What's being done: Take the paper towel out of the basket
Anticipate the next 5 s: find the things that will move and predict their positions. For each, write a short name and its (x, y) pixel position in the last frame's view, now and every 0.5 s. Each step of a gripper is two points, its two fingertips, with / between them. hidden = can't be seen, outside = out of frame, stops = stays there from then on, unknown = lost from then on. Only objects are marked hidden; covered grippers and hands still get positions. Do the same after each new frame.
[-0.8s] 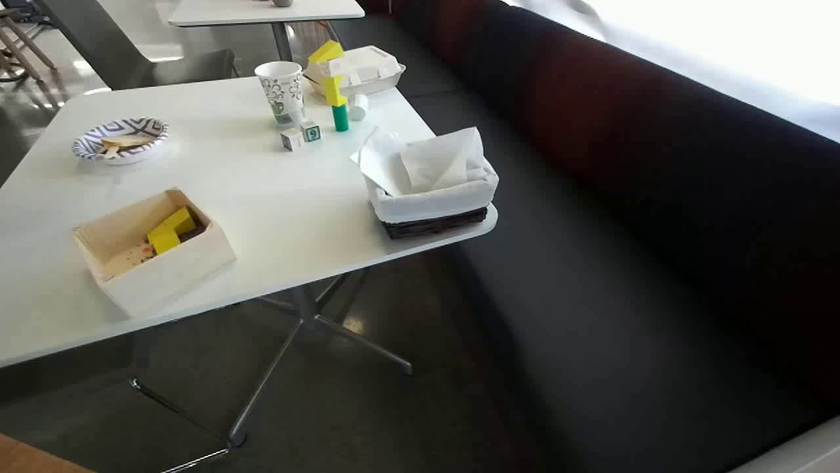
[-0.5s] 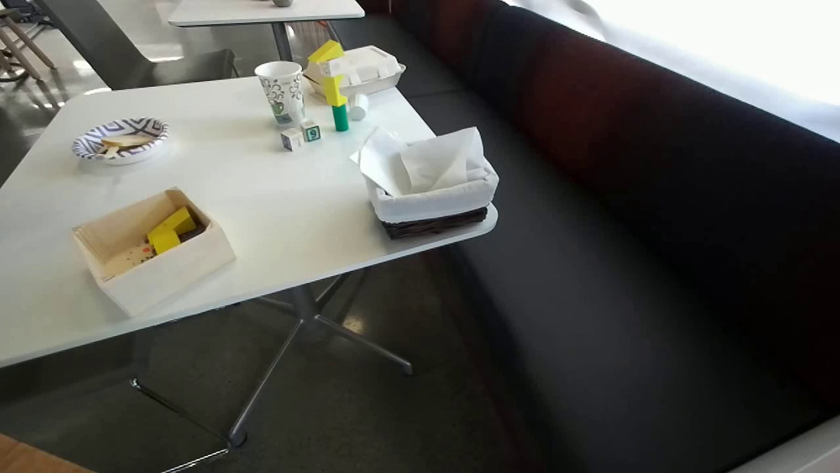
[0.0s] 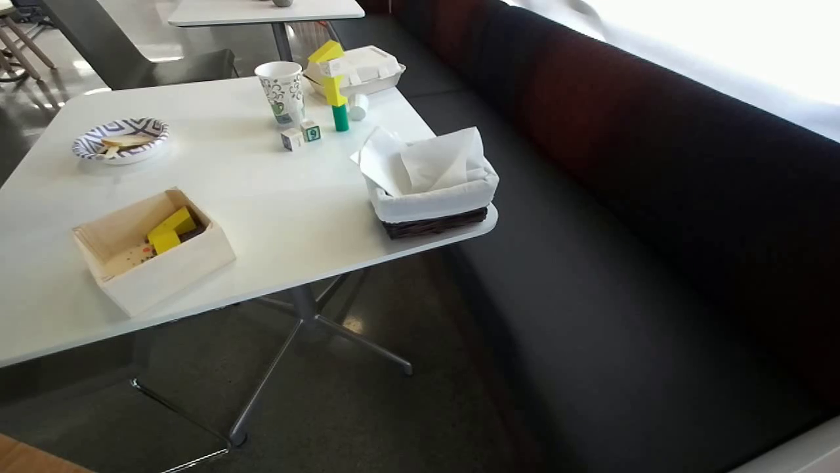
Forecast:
white paper towel: (392, 164) (392, 164) (392, 164) (392, 164) (392, 164) (392, 164) (392, 164) (392, 164) (391, 163) (389, 143) (374, 81)
gripper: (30, 6)/outside (156, 26)/(123, 26) (267, 53)/(240, 53) (278, 53)/(252, 54) (346, 85)/(316, 85) (376, 122)/(346, 121) (385, 138)/(364, 135) (390, 144)/(374, 141) (385, 141)/(383, 141) (383, 119)/(383, 119) (371, 36)/(371, 36)

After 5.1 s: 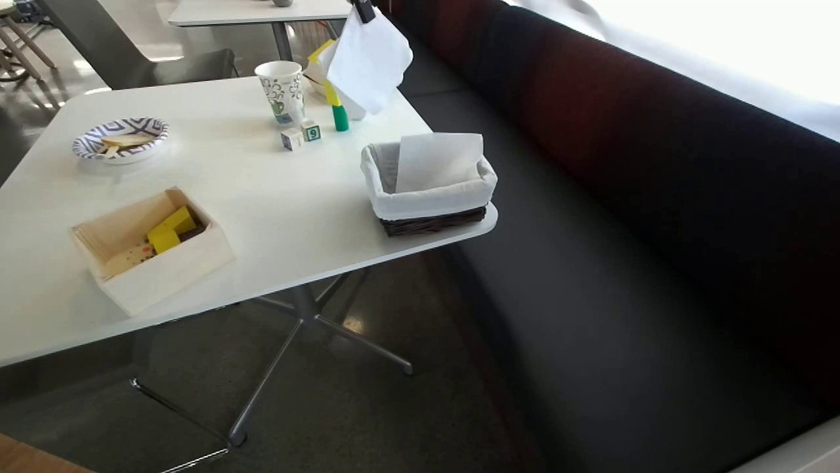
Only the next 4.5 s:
white paper towel: (369, 60) (366, 56) (396, 37) (391, 72) (377, 100) (363, 126) (352, 145) (342, 161) (335, 168) (335, 168)
gripper: (368, 20)/(368, 21) (362, 17)/(361, 17) outside (384, 37)/(384, 37) (360, 86)/(359, 86) (346, 106)/(346, 106) (339, 117)/(339, 118) (324, 143)/(323, 143) (326, 129)/(301, 133) (314, 81)/(266, 80)

